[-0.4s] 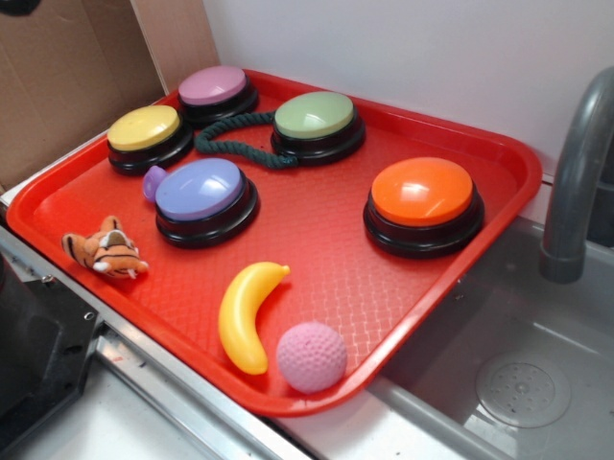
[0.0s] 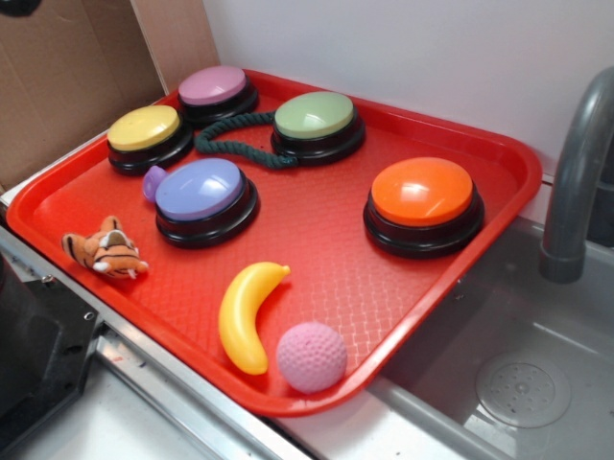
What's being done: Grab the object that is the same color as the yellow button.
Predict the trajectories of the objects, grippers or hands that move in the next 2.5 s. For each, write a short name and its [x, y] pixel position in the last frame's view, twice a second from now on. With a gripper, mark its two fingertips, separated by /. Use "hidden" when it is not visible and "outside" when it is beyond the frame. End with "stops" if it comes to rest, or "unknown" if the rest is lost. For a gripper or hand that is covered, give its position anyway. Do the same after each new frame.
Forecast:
yellow toy banana: [246, 314] [246, 314] [246, 314] [245, 314] [243, 315] [228, 295]
pink dimpled ball: [312, 357] [312, 357] [312, 357] [311, 356] [304, 347] [298, 353]
robot's right gripper: outside/[31, 10] [67, 93]/[136, 102] [165, 223]/[249, 230] [213, 305]/[301, 307] [225, 331]/[287, 327] [219, 288]/[271, 293]

